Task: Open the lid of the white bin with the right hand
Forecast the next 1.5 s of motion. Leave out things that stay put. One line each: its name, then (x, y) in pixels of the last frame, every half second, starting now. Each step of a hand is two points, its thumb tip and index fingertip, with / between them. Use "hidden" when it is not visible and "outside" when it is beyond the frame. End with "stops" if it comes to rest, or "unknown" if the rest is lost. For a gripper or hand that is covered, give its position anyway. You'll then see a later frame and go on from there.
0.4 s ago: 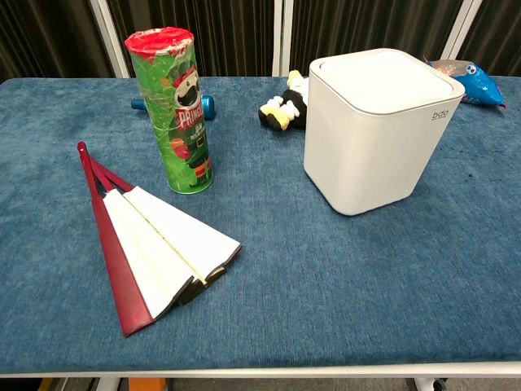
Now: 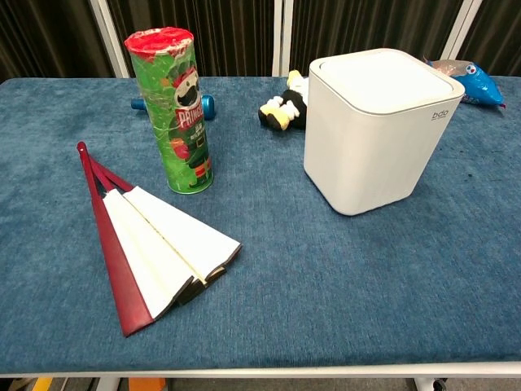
right robot hand: outside (506, 109)/(443, 42) (440, 129)/(396, 83) (449, 96)/(408, 28)

